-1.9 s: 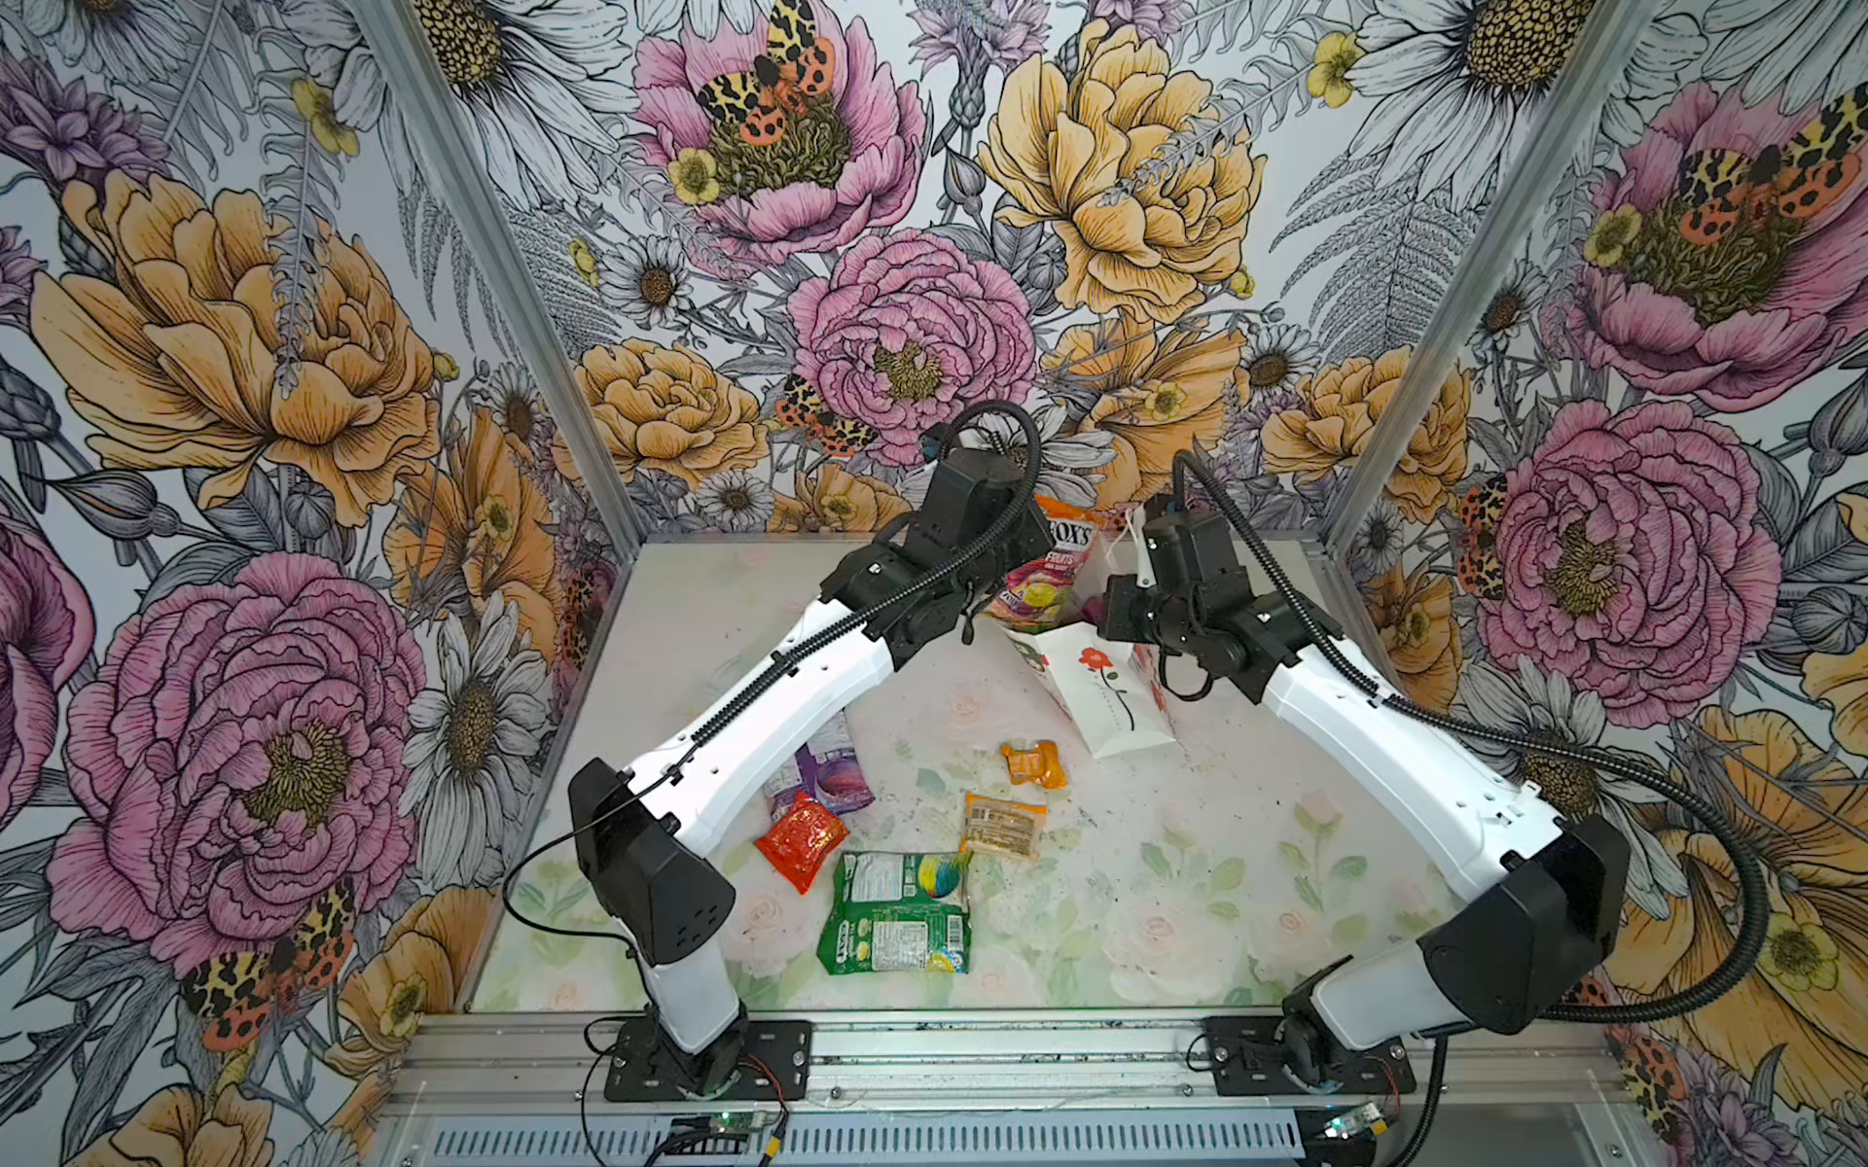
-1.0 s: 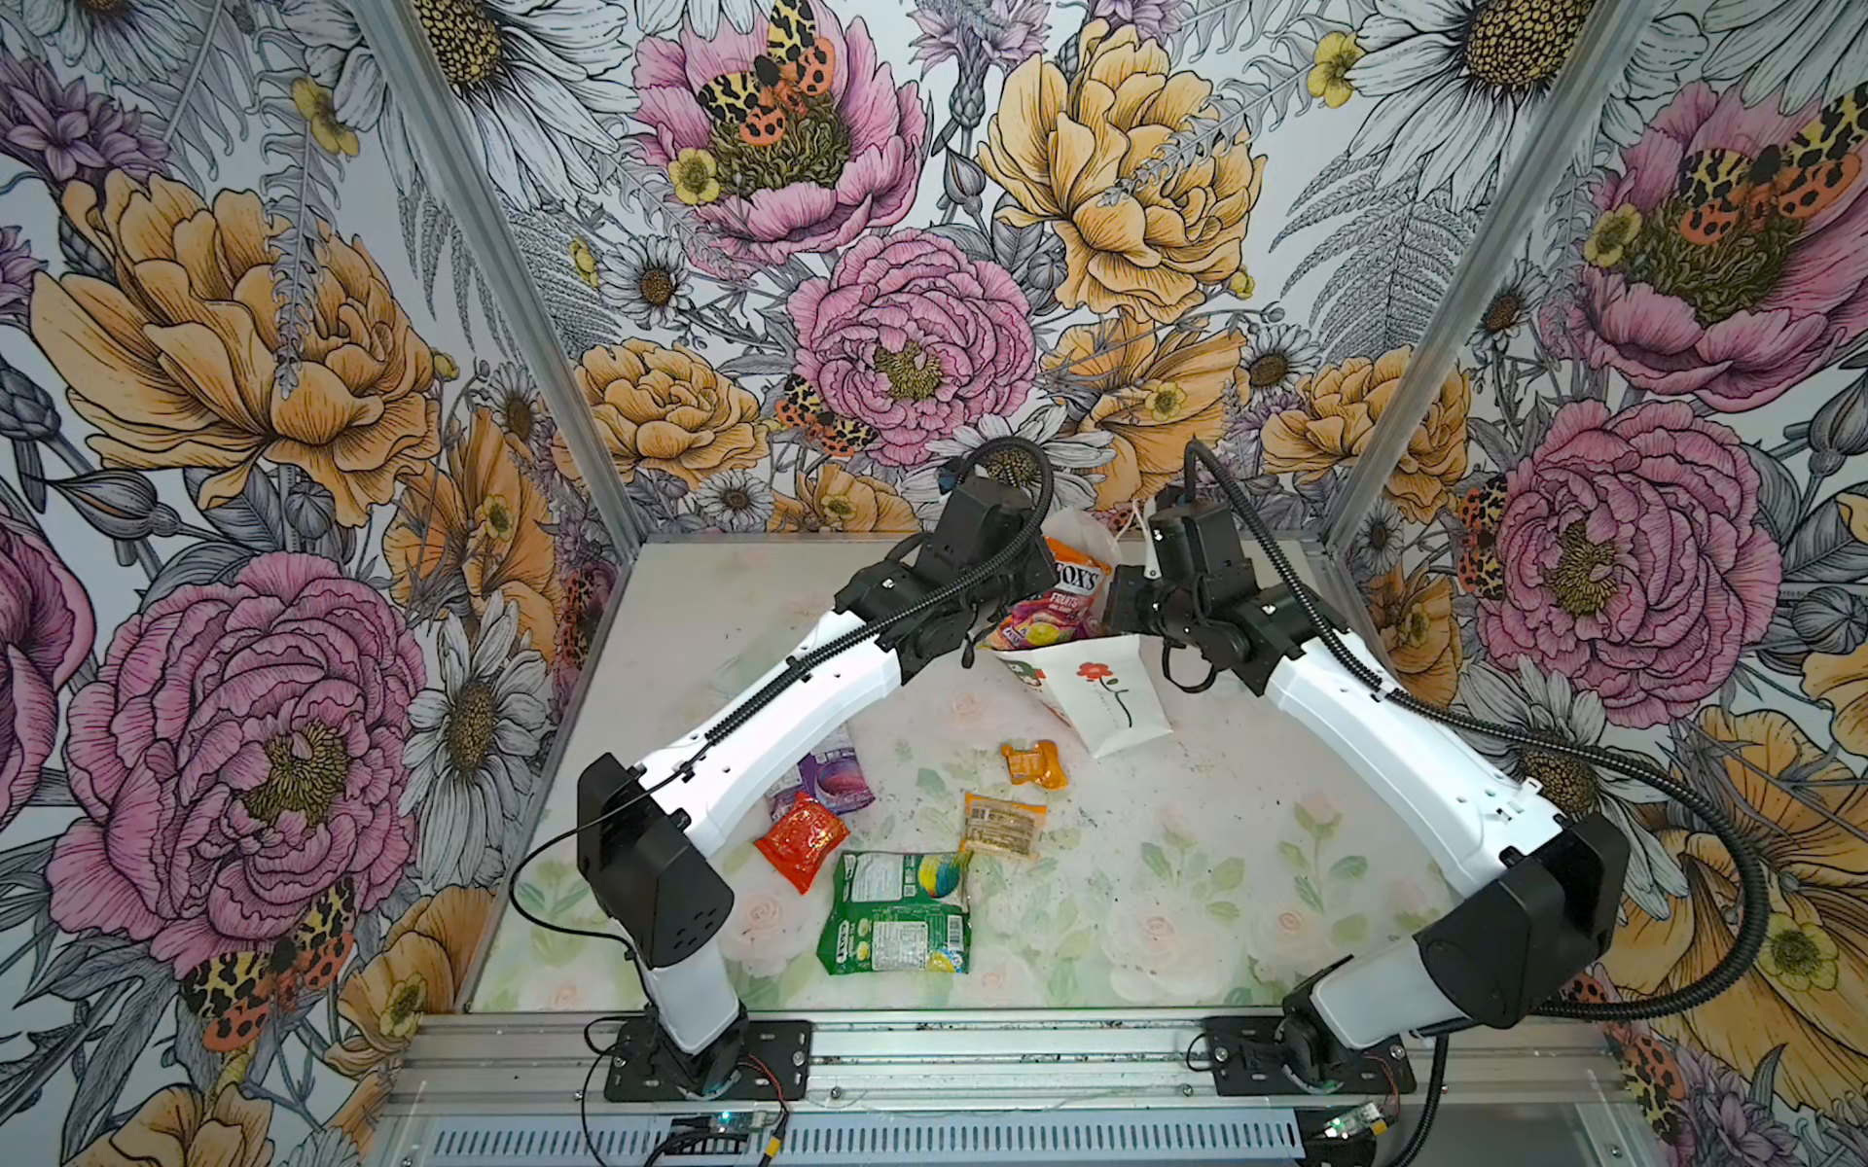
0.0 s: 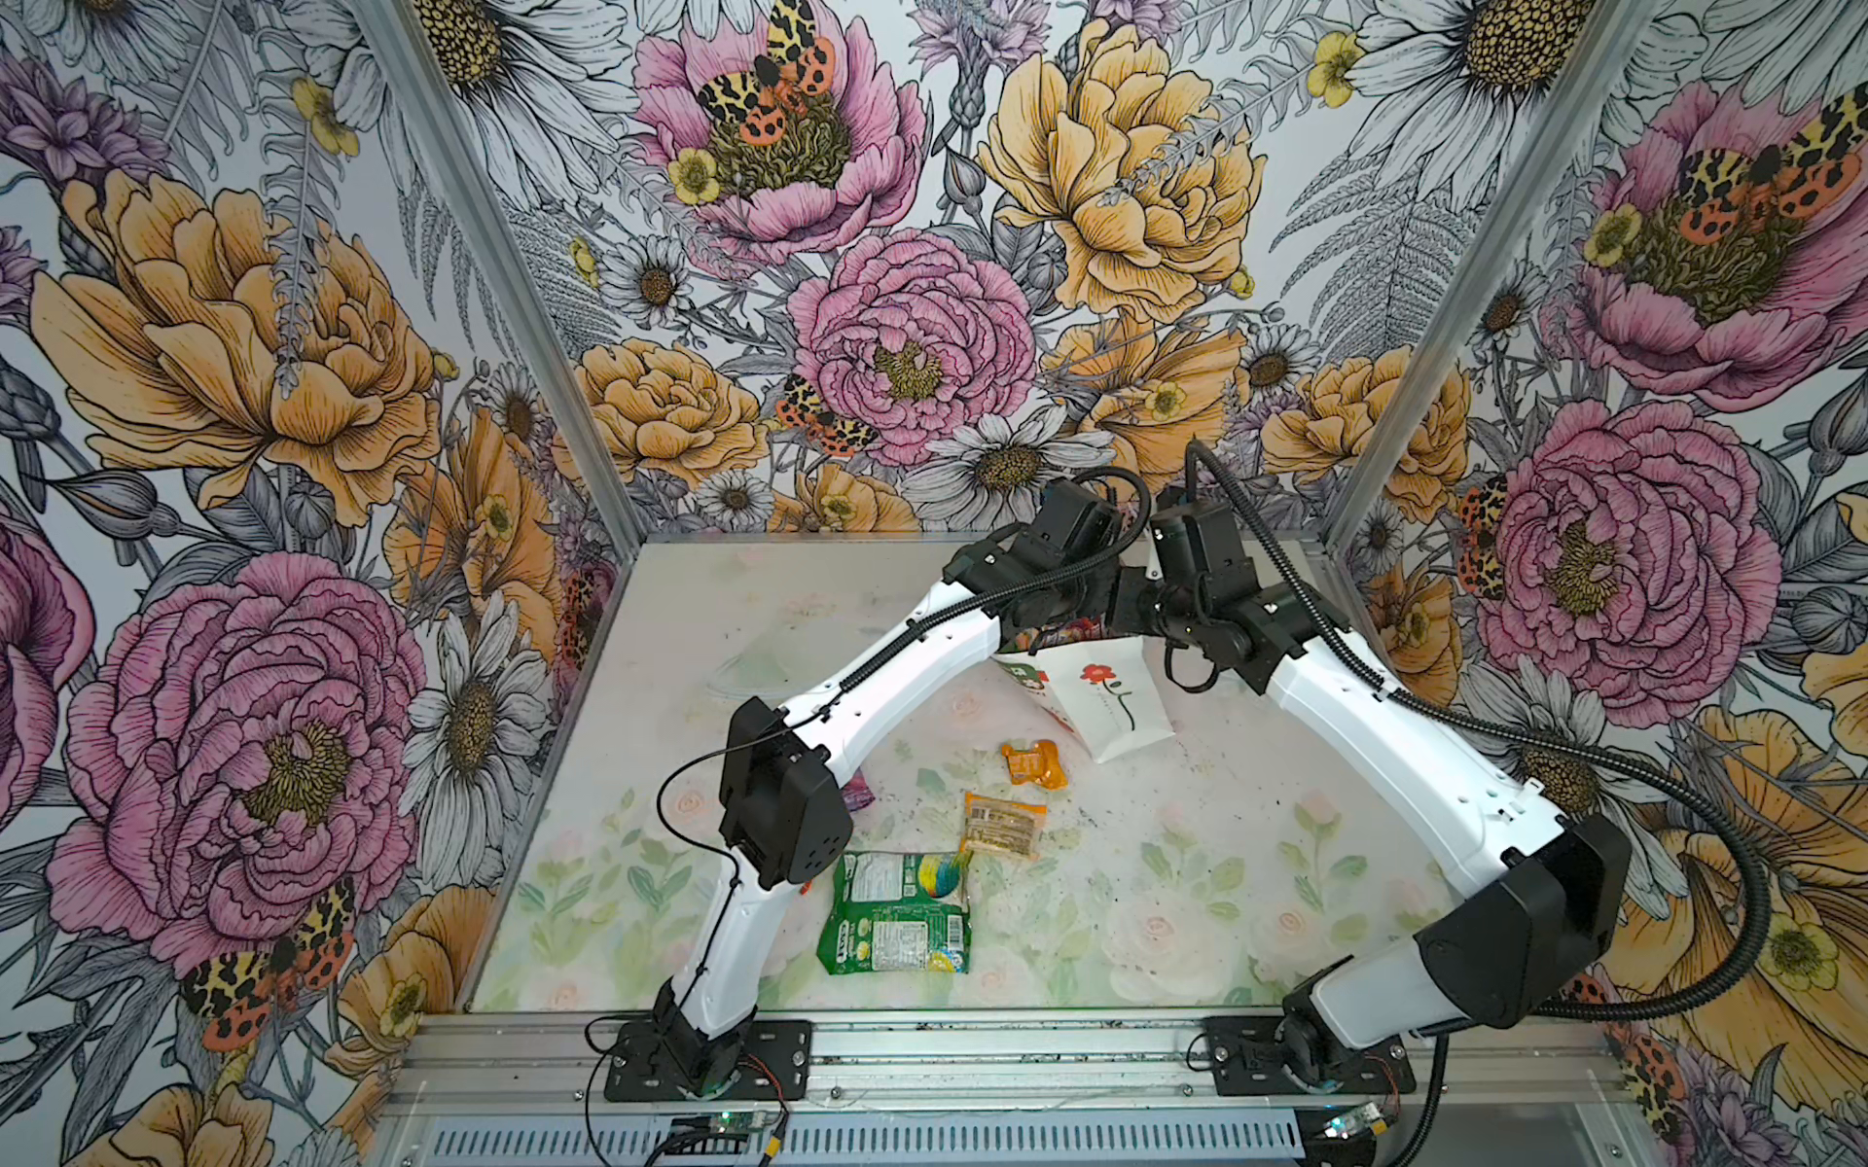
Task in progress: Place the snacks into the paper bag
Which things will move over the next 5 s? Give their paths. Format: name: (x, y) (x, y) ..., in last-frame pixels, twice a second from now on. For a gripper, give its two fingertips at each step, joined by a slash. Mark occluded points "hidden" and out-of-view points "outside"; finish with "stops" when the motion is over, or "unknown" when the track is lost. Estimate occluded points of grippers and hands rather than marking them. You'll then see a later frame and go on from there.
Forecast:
orange and pink candy bag: (1065, 624) (1056, 616) (1055, 617) (1054, 618) hidden hidden hidden (1087, 615) (1110, 613) stops
robot's left gripper: (1107, 587)/(1107, 587) (1037, 575)/(1091, 582) (1020, 605)/(1077, 636) (1049, 613)/(1053, 614) (1072, 605)/(1075, 604) (1102, 636)/(1111, 634) (1074, 609)/(1120, 599) (999, 587)/(1060, 578) (805, 661)/(864, 638) (720, 767)/(770, 723) (736, 784)/(778, 738)
robot's right gripper: (1123, 591)/(1125, 591) (1122, 591)/(1124, 591) (1122, 591)/(1124, 591) (1122, 590)/(1124, 591) (1122, 590)/(1124, 590) (1121, 592)/(1123, 592) (1124, 591)/(1125, 591) (1136, 589)/(1138, 589) (1160, 598)/(1162, 598) (1174, 604)/(1176, 604) (1177, 607)/(1180, 607)

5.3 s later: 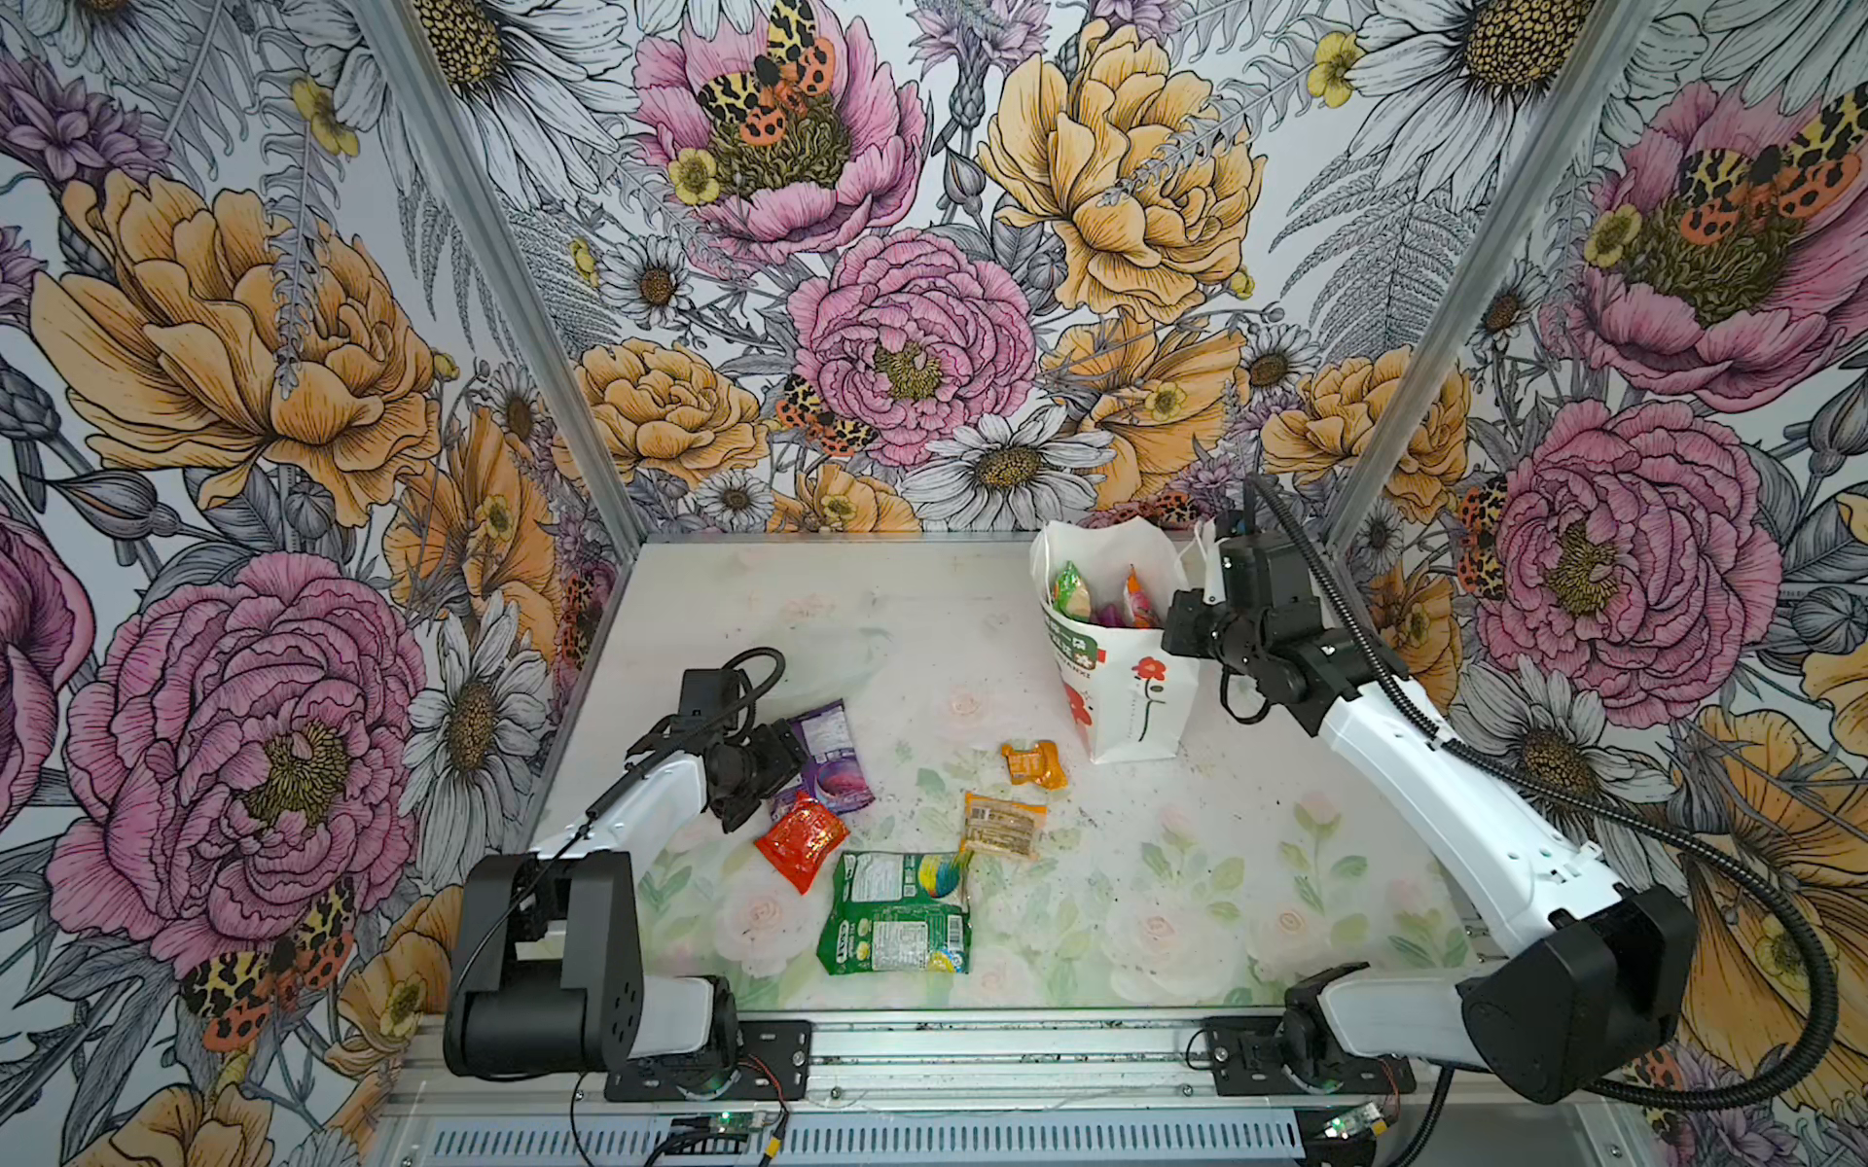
white floral paper bag: (1118, 636) (1118, 636) (1118, 636) (1118, 636) (1118, 636) (1117, 636) (1110, 639) (1083, 645) (1080, 648) (1074, 652) (1056, 658)
orange and pink candy bag: (1124, 613) (1124, 613) (1124, 613) (1124, 613) (1124, 613) (1124, 613) (1119, 616) (1094, 625) (1091, 630) (1081, 631) (1059, 633)
purple snack packet: (814, 761) (814, 759) (821, 752) (827, 745) (833, 703) (871, 616) (1007, 510) (1050, 544) (1044, 607) (1030, 615) (999, 626)
robot's left gripper: (761, 799)/(807, 757) (771, 792)/(808, 761) (797, 769)/(810, 759) (815, 747)/(818, 744) (819, 712)/(823, 710) (848, 614)/(852, 612) (984, 499)/(989, 498) (1031, 530)/(1036, 529) (1026, 596)/(1031, 595) (1011, 610)/(1016, 609) (975, 609)/(980, 609)
robot's right gripper: (1178, 608)/(1180, 608) (1178, 609)/(1181, 609) (1180, 610)/(1182, 610) (1179, 610)/(1181, 610) (1179, 610)/(1181, 610) (1175, 610)/(1177, 610) (1163, 609)/(1164, 609) (1135, 607)/(1137, 607) (1133, 605)/(1135, 605) (1122, 608)/(1124, 608) (1095, 614)/(1097, 614)

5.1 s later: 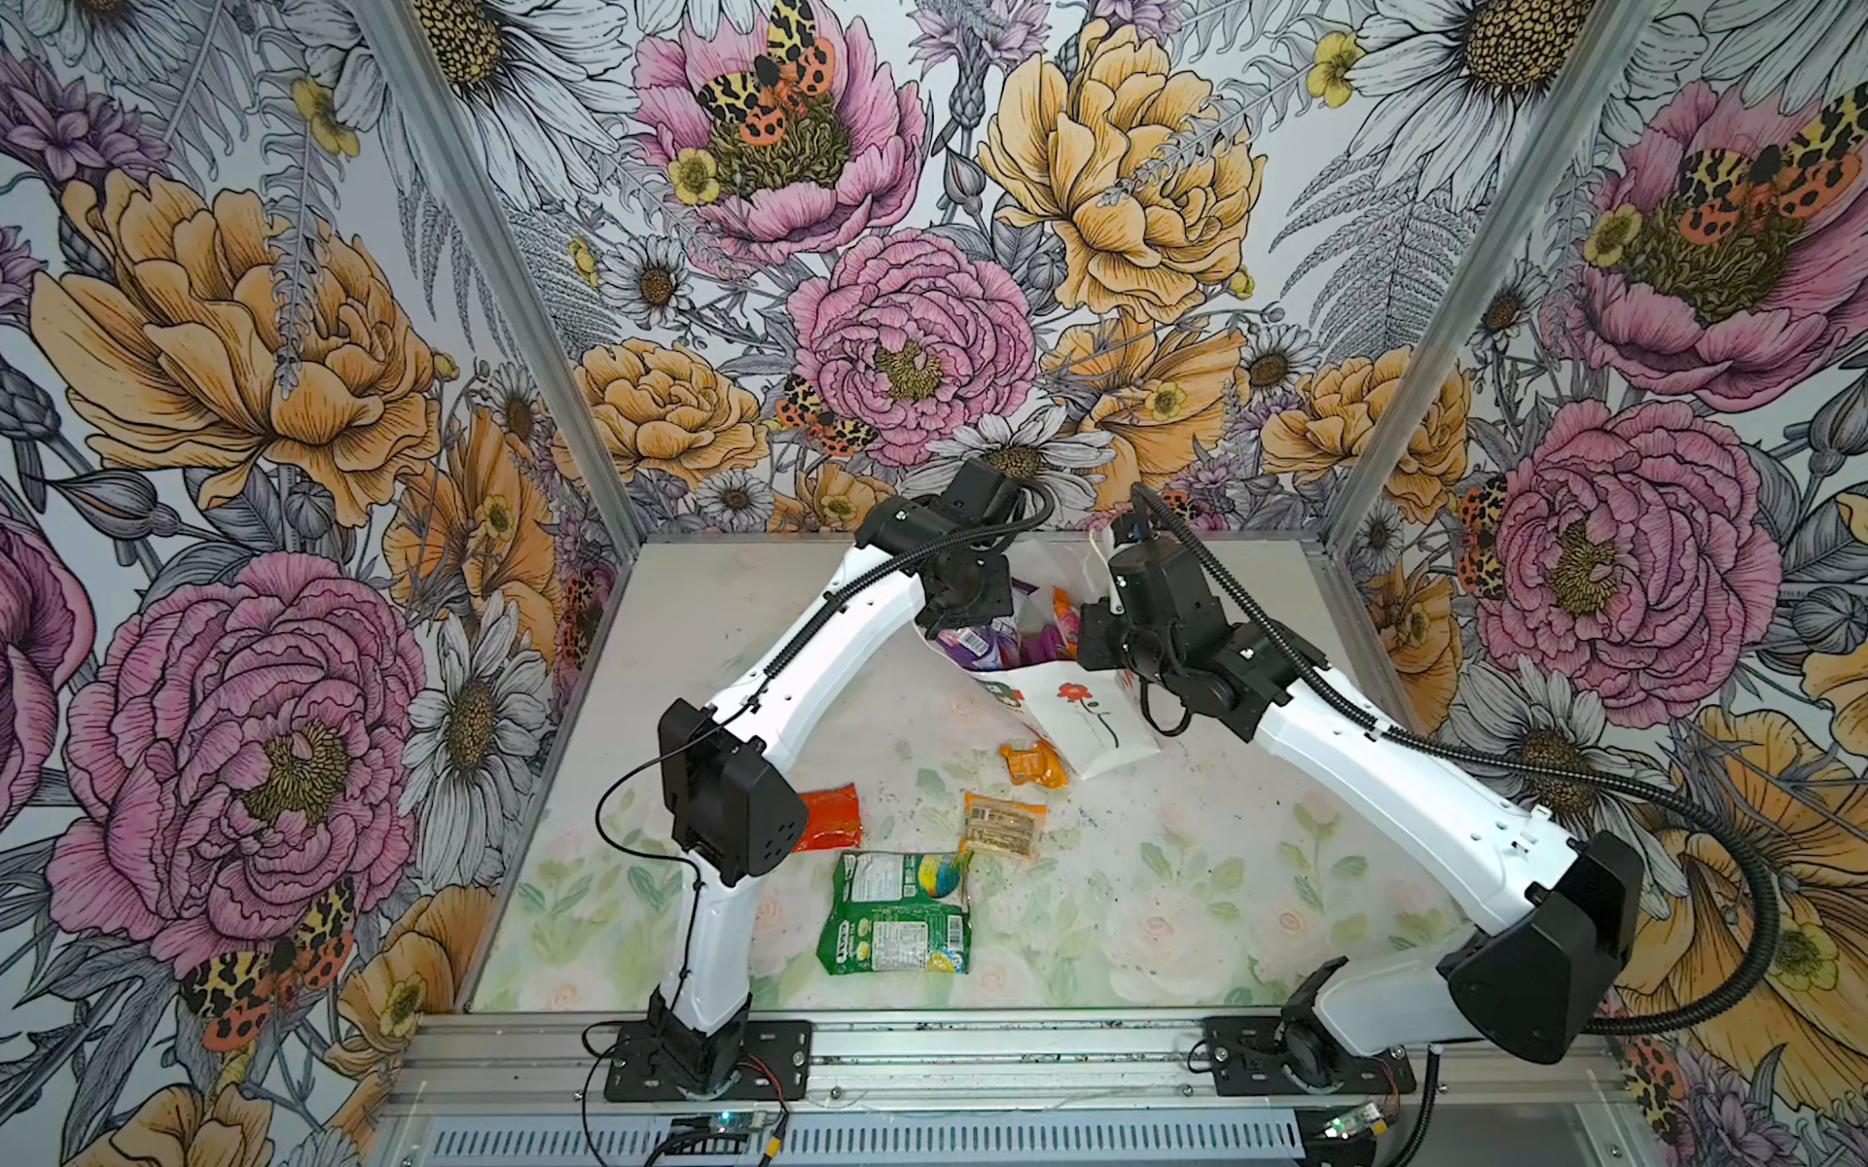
purple snack packet: (995, 627) (1010, 630) (1010, 630) (1014, 626) (1019, 619) (1026, 616) (1034, 611) stops
robot's left gripper: (978, 612)/(983, 612) (1013, 623)/(1018, 622) (1013, 628)/(1027, 627) (996, 621)/(1033, 619) (965, 605)/(1014, 603) (793, 664)/(854, 650) (785, 827)/(857, 801) (810, 887)/(883, 869) (844, 899)/(892, 889) (878, 885)/(888, 883) (874, 849)/(878, 848)

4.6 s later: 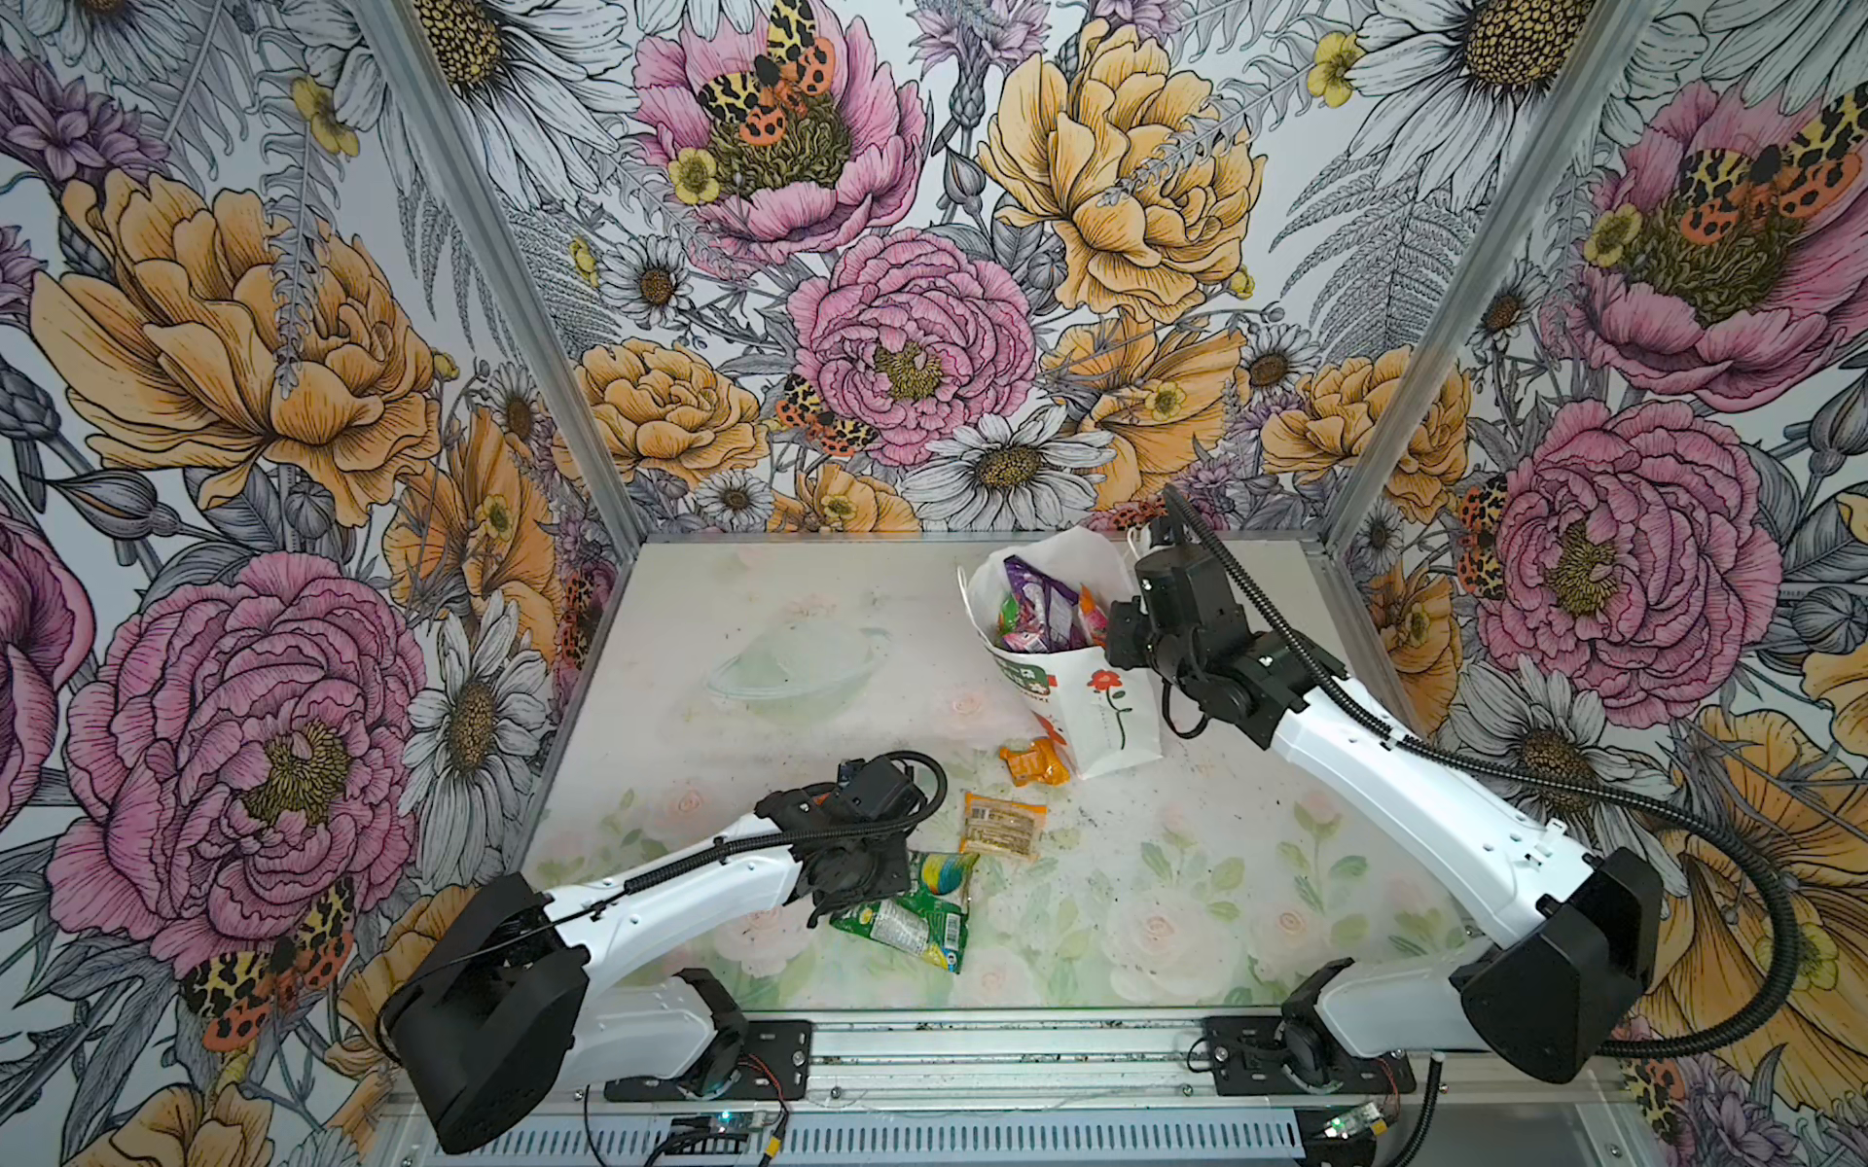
purple snack packet: (1042, 607) (1042, 607) (1042, 607) (1040, 608) (1031, 613) (1018, 620) (1013, 624) (1010, 627) hidden hidden hidden
green snack packet: (905, 904) (898, 879) (892, 823) (894, 693) (923, 608) (983, 588) (1007, 599) (1017, 616) (1023, 632) stops
robot's left gripper: (879, 879)/(887, 878) (872, 846)/(877, 845) (856, 797)/(861, 795) (848, 659)/(853, 659) (860, 531)/(865, 530) (952, 523)/(957, 523) (987, 556)/(992, 556) (1002, 566)/(1007, 566) (1006, 595)/(1011, 595) (1018, 619)/(1023, 618) (1011, 620)/(1027, 620)
robot's right gripper: (1128, 612)/(1130, 612) (1128, 611)/(1130, 612) (1128, 612)/(1130, 612) (1122, 611)/(1124, 611) (1109, 610)/(1112, 610) (1093, 612)/(1095, 612) stops

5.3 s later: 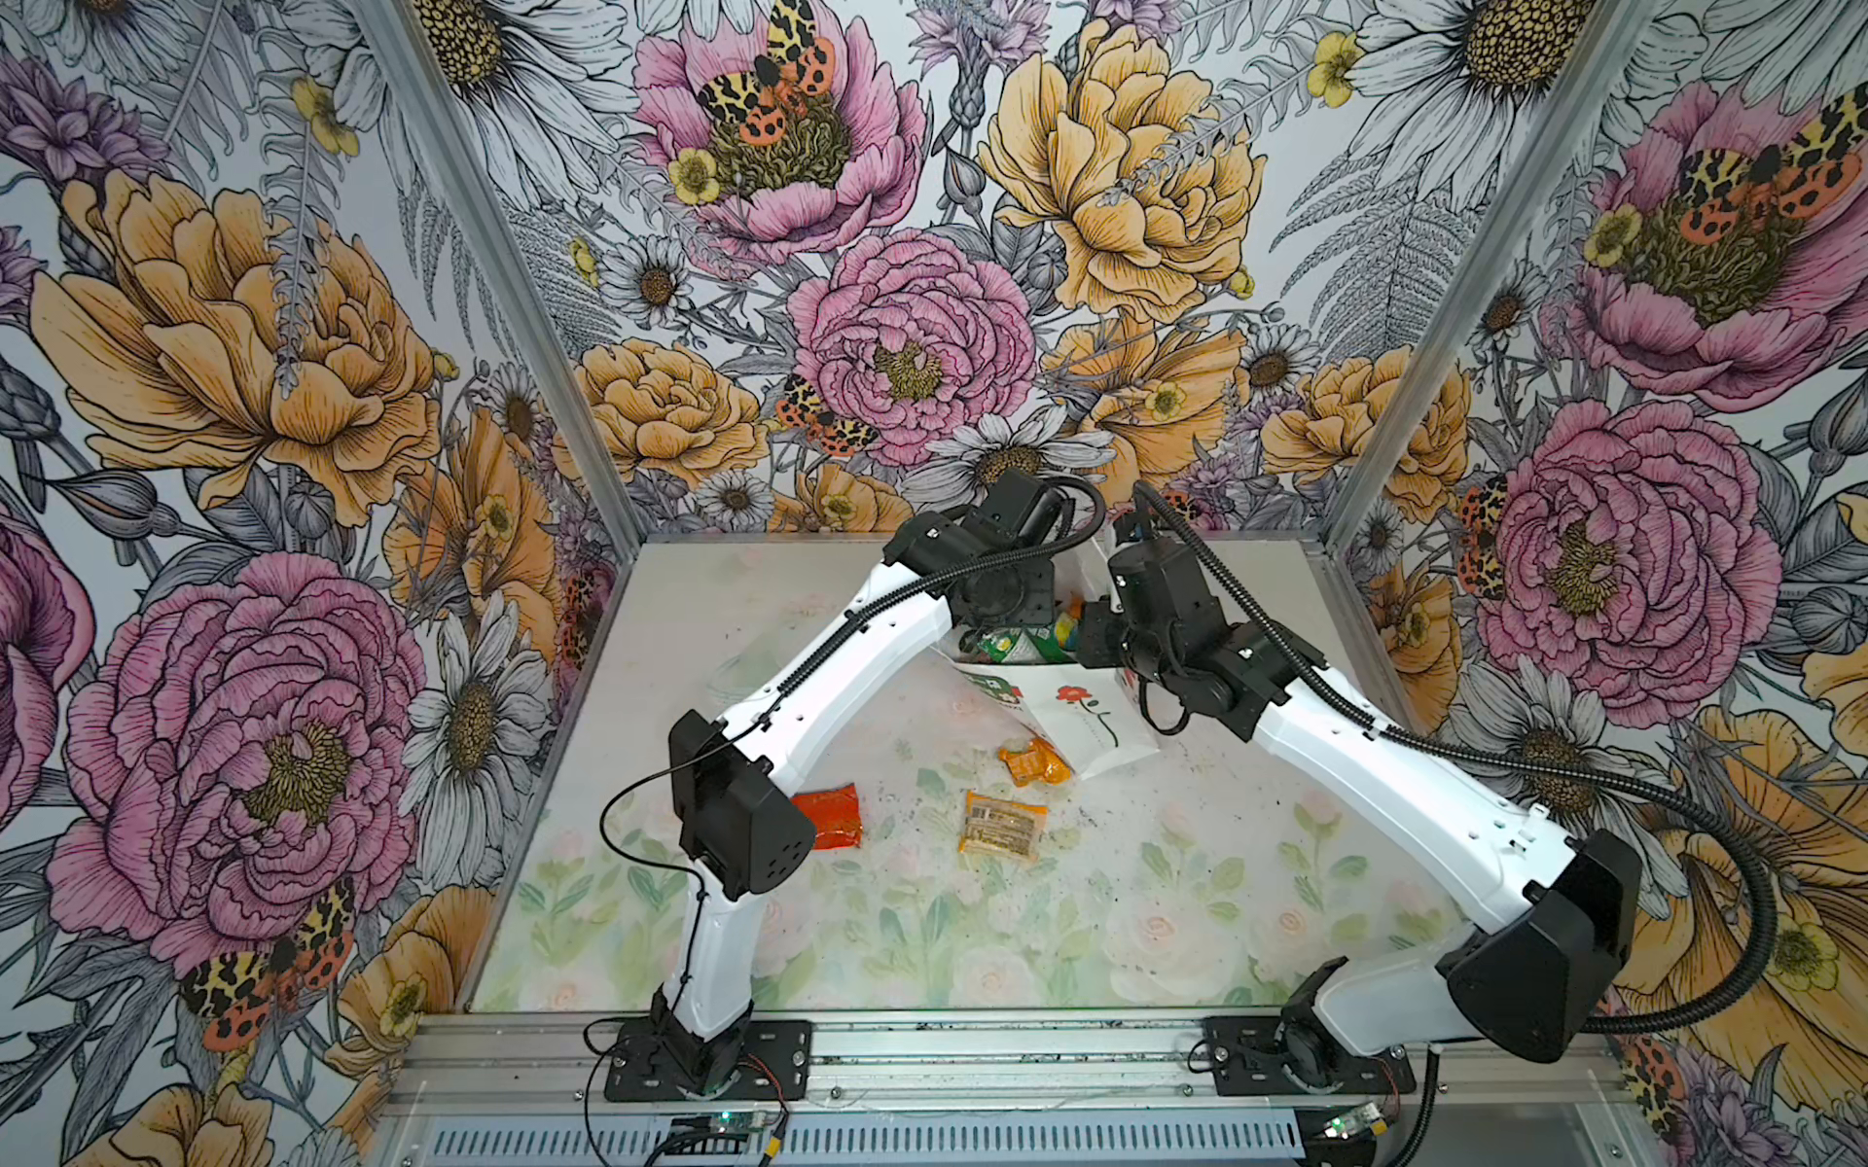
red snack packet: (823, 817) (823, 817) (823, 817) (823, 817) (823, 817) (825, 816) (831, 812) (823, 796) (805, 748) (811, 627) (931, 544)
robot's left gripper: (1006, 604)/(1040, 604) (920, 579)/(978, 571) (742, 654)/(789, 625) (706, 786)/(747, 739) (723, 824)/(760, 773) (786, 837)/(823, 799) (816, 821)/(827, 811) (817, 803)/(821, 799) (800, 759)/(802, 757) (781, 626)/(783, 625) (928, 521)/(930, 520)

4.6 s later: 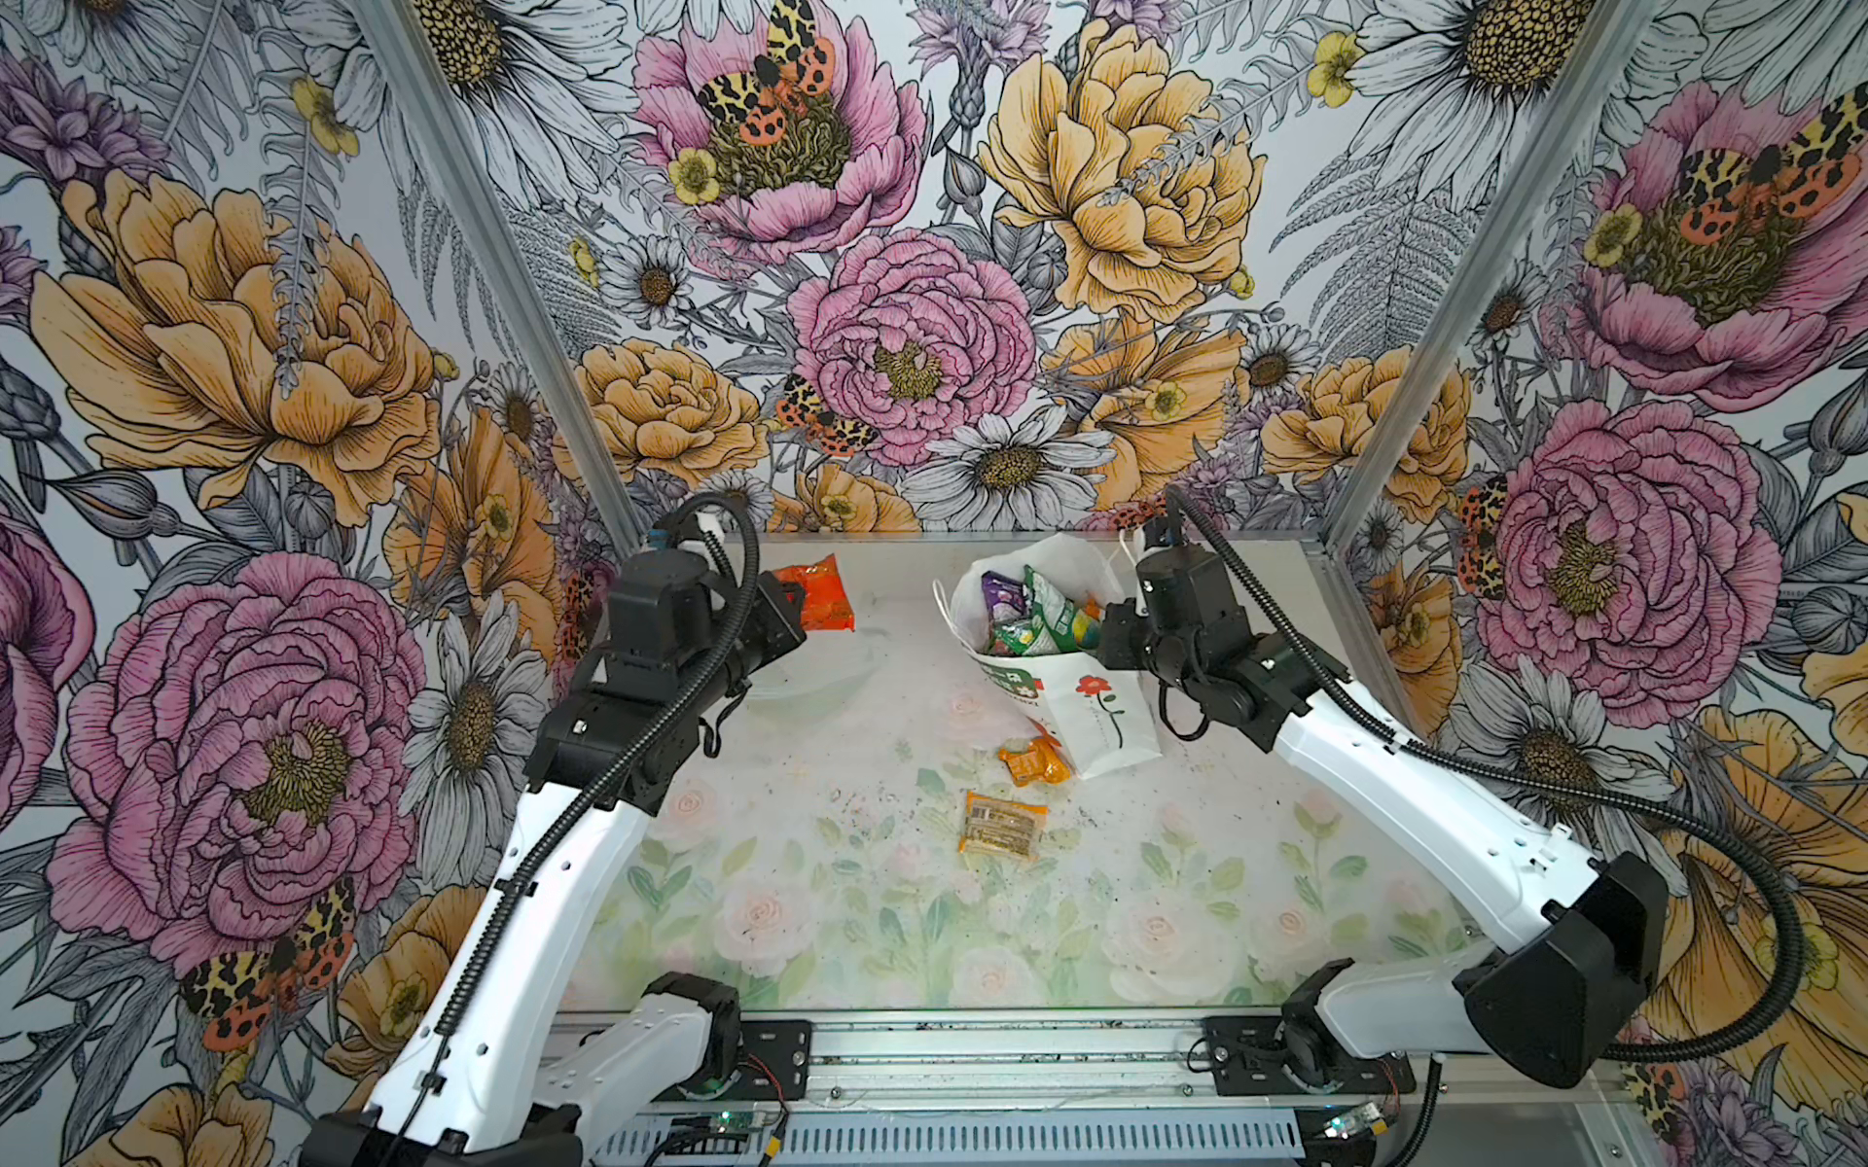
red snack packet: (814, 595) (960, 531) (1010, 560) (1042, 589) (1060, 595) (1071, 619) (1078, 619) stops
robot's left gripper: (801, 593)/(803, 592) (951, 520)/(953, 520) (1008, 543)/(1010, 542) (1041, 571)/(1043, 570) (1053, 568)/(1055, 568) (1067, 586)/(1070, 585) (1045, 589)/(1067, 584) (983, 556)/(1021, 547) (864, 611)/(905, 601) (833, 736)/(877, 725) (914, 812)/(967, 809)

